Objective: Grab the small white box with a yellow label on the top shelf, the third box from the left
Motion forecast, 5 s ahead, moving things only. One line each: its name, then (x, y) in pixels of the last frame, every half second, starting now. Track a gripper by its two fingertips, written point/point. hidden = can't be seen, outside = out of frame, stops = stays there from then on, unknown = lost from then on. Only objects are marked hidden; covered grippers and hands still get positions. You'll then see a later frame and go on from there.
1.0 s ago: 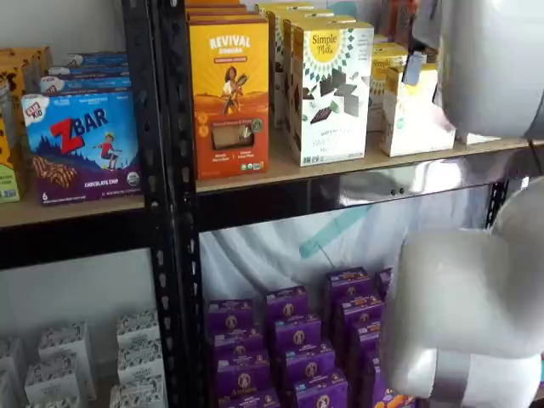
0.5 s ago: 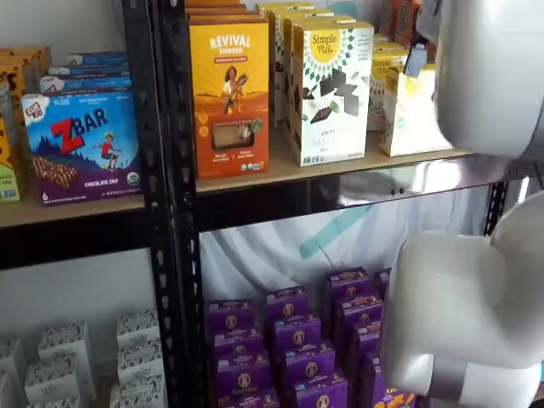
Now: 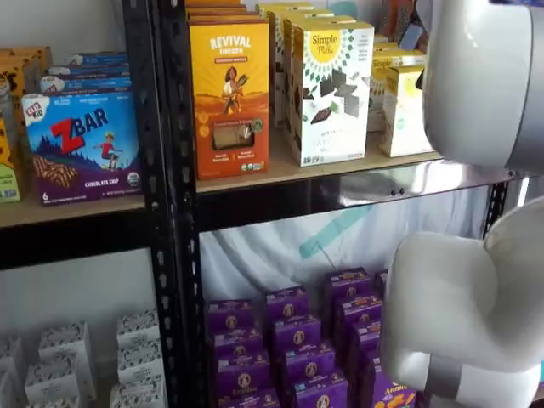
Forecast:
robot gripper: (407, 47)/(422, 88) (406, 54)/(423, 92) (404, 61)/(424, 96) (403, 69)/(425, 100) (404, 70)/(426, 100) (405, 71)/(426, 100) (406, 73)/(427, 101) (406, 76)/(426, 105) (408, 82)/(422, 107) (411, 93)/(419, 106) (413, 94)/(419, 105)

